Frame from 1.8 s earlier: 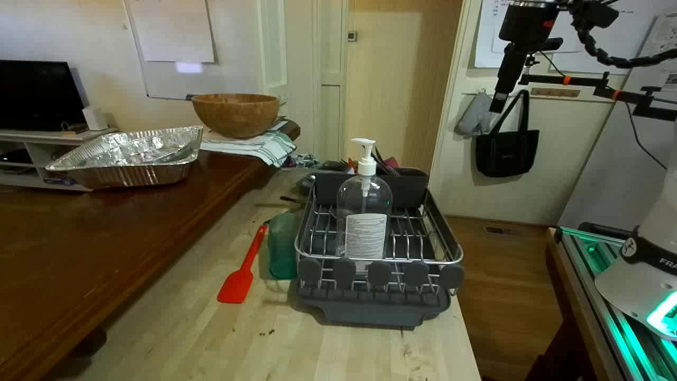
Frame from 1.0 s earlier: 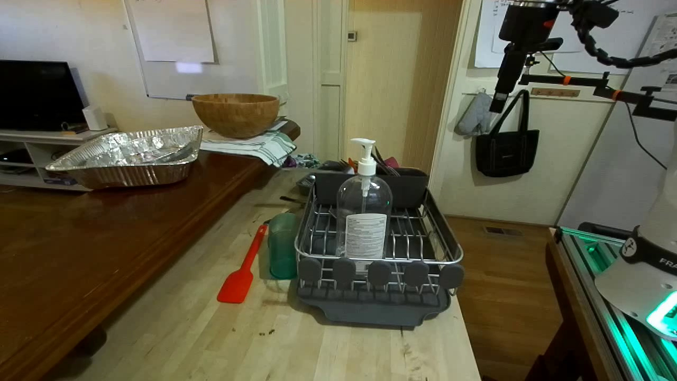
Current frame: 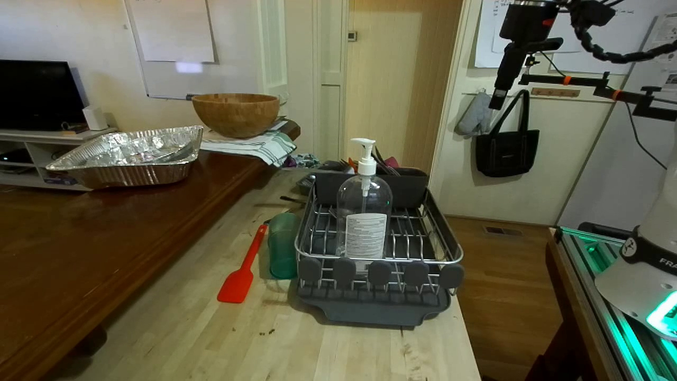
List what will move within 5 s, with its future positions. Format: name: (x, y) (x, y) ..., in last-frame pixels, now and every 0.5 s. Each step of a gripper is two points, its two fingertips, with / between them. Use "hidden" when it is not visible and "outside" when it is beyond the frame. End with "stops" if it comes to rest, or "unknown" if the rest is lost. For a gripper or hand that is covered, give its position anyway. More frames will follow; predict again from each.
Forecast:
gripper: (498, 98)/(494, 109) (484, 87)/(477, 89) (472, 85)/(464, 83) (456, 80)/(452, 81) (406, 98)/(405, 105) (388, 112)/(390, 119) (367, 112)/(368, 126) (370, 133)/(366, 154) (395, 133)/(387, 154) (393, 131)/(385, 151) (385, 131)/(376, 150)

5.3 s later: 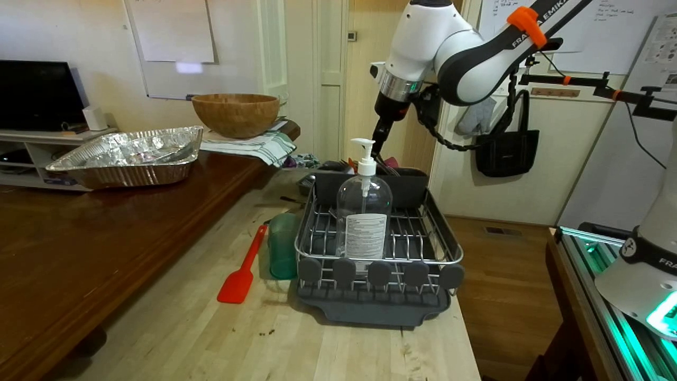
silver butter knife: (391, 175) (391, 175) (391, 174) (394, 166) (398, 131) (397, 114) (386, 135) (380, 157) (390, 177) (384, 178) (384, 183)
gripper: (378, 139)/(371, 158) (372, 150)/(367, 164) (379, 153)/(378, 156) (383, 146)/(382, 147) (384, 120)/(384, 121) (388, 76)/(388, 76) (367, 100)/(367, 100) (365, 137)/(366, 137) (367, 161)/(367, 161) (359, 163)/(359, 164) (357, 177)/(357, 177)

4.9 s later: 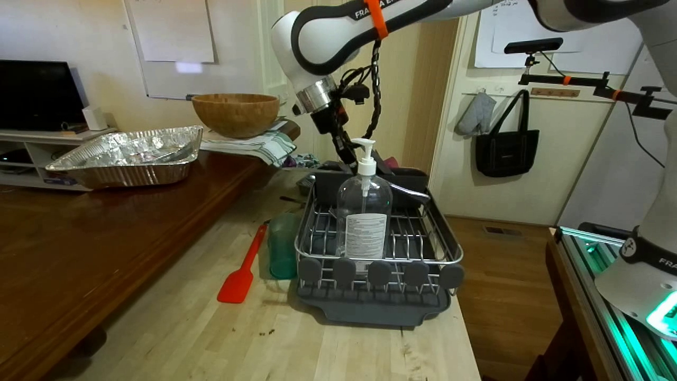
silver butter knife: (385, 182) (382, 185) (379, 187) (377, 191) (377, 199) (375, 206) (374, 224) stops
gripper: (359, 173)/(359, 173) (352, 179)/(353, 179) (351, 179)/(351, 179) (350, 186)/(350, 186) (351, 194)/(352, 194) (351, 203)/(351, 203) (348, 198)/(350, 205) (340, 171)/(342, 187) (324, 134)/(334, 158) (296, 121)/(304, 154) (309, 126)/(306, 162)

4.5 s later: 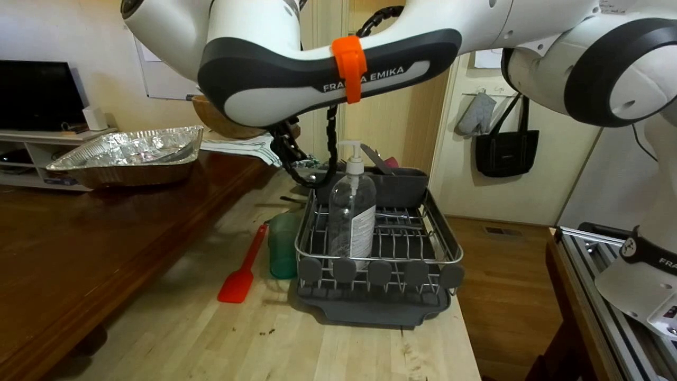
clear pump bottle: (351, 214) (351, 214) (351, 214) (353, 214) (361, 217) (368, 220) (364, 218) (355, 214) stops
gripper: (295, 121)/(303, 155) (309, 126)/(306, 162) (274, 103)/(276, 141) (305, 116)/(292, 156) (388, 118)/(364, 159) (446, 98)/(417, 143) (441, 100)/(413, 145) (436, 88)/(409, 131) (456, 113)/(427, 149) (451, 114)/(422, 150) (445, 118)/(421, 143)

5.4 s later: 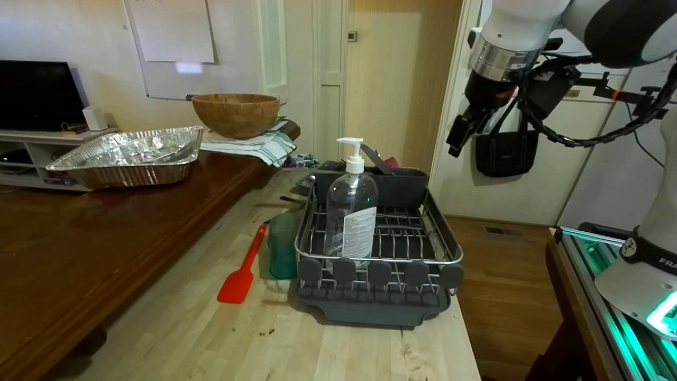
gripper: (474, 131)/(453, 153) (489, 135)/(465, 156) (479, 132)/(457, 151) (447, 127)/(430, 133) (449, 149)/(434, 158) (443, 143)/(429, 153) (422, 132)/(408, 142) (402, 142)/(387, 155) (396, 149)/(379, 161) (394, 148)/(375, 160) (391, 149)/(372, 160)

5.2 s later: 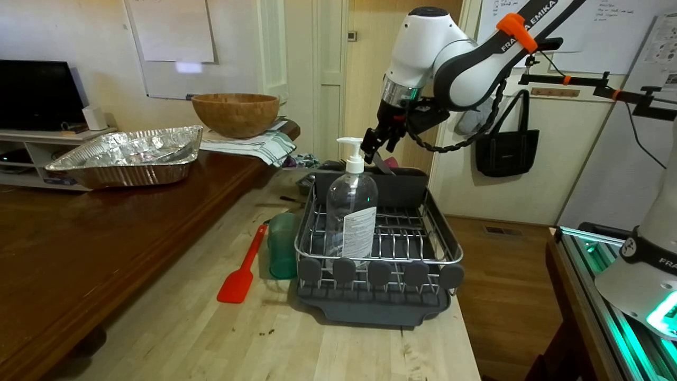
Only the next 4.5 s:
silver fork: (385, 182) (385, 182) (385, 182) (385, 176) (387, 150) (385, 129) (387, 110) (399, 115) (395, 122) (394, 122)
silver fork: (390, 184) (390, 184) (390, 184) (392, 176) (394, 146) (394, 125) (395, 106) (407, 111) (403, 120) (401, 120)
gripper: (387, 151)/(368, 162) (391, 154)/(371, 164) (386, 165)/(379, 169) (383, 160)/(378, 163) (379, 128)/(378, 128) (379, 104)/(377, 104) (384, 81)/(382, 81) (396, 91)/(394, 91) (391, 98)/(390, 98) (386, 97)/(385, 97)

